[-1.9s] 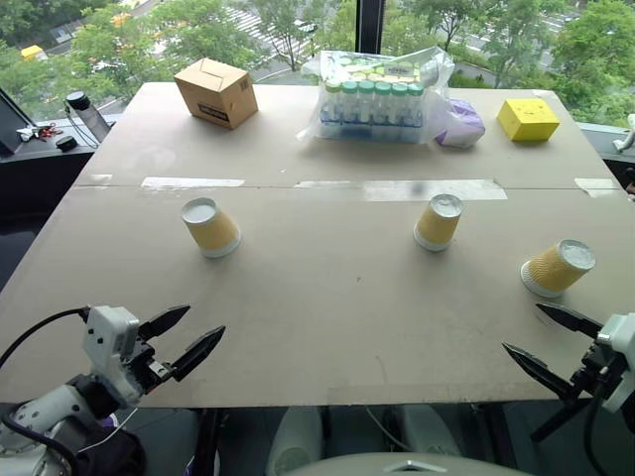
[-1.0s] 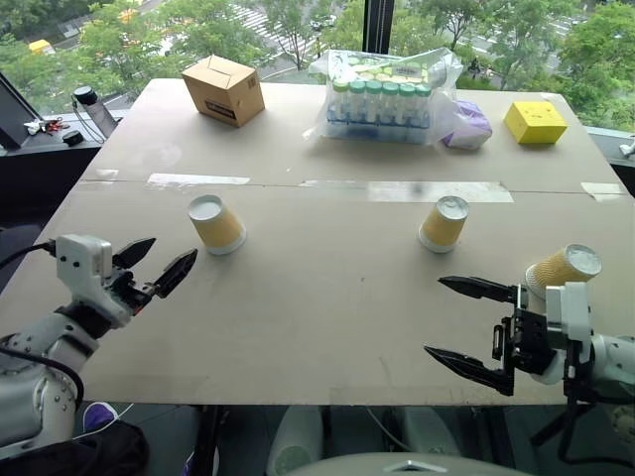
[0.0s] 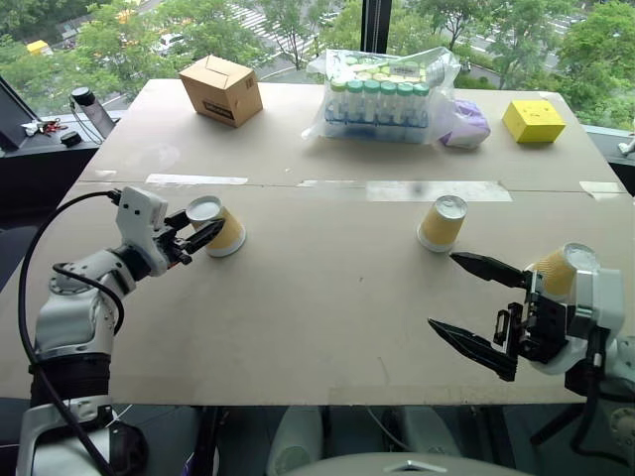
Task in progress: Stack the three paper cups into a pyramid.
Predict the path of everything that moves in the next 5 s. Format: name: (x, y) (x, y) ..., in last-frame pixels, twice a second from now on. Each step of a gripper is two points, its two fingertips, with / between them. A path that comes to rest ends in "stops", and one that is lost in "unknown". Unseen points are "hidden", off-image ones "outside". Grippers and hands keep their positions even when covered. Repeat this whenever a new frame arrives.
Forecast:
yellow paper cup: (215, 226) (280, 242) (332, 253) (332, 247) (332, 241) stops
yellow paper cup: (440, 223) (440, 223) (440, 223) (440, 223) (440, 223) (440, 223) (440, 223) (440, 223) (438, 221) (391, 244) (370, 246)
left gripper: (196, 210)/(225, 219) (266, 222)/(288, 238) (324, 230)/(339, 253) (314, 227)/(331, 253) (303, 224)/(323, 254) (292, 229)/(310, 264) (292, 239)/(311, 280) (293, 249)/(311, 295) (281, 247)/(305, 293) (245, 272)/(265, 314) (240, 280)/(257, 325)
right gripper: (449, 255)/(428, 318) (449, 263)/(422, 323) (452, 270)/(420, 324) (470, 257)/(432, 302) (488, 244)/(445, 280) (510, 224)/(462, 250) (487, 211)/(443, 231) (464, 197)/(424, 212) (455, 198)/(424, 208) (399, 215)/(375, 244) (376, 218)/(354, 249)

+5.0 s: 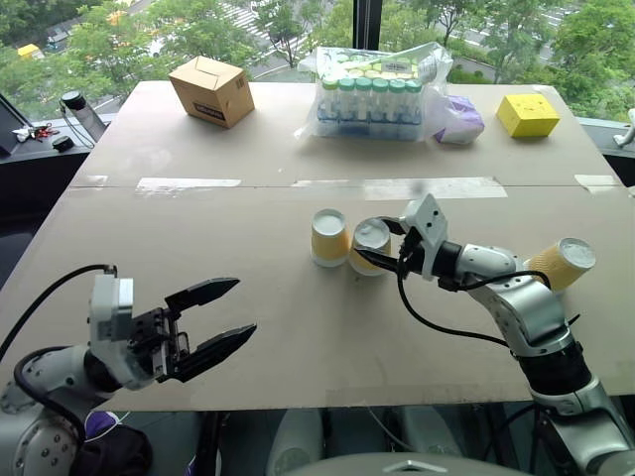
yellow paper cup: (559, 269) (559, 269) (559, 269) (559, 269) (559, 269) (557, 264) (555, 259) (450, 203) (352, 193) (339, 198) (339, 202)
left gripper: (240, 280)/(257, 325) (241, 280)/(258, 325) (247, 278)/(264, 324) (276, 269)/(288, 320) (314, 265)/(316, 321) (309, 269)/(313, 325) (305, 273)/(309, 328) (292, 279)/(299, 331) (231, 275)/(251, 316) (208, 278)/(233, 318) (204, 284)/(229, 323)
right gripper: (376, 218)/(354, 249) (372, 215)/(350, 245) (384, 202)/(360, 235) (454, 186)/(421, 216) (570, 241)/(530, 237) (572, 241)/(537, 239) (574, 241)/(544, 242) (471, 178)/(440, 198) (368, 159)/(339, 194) (349, 166)/(325, 200) (350, 170)/(329, 213)

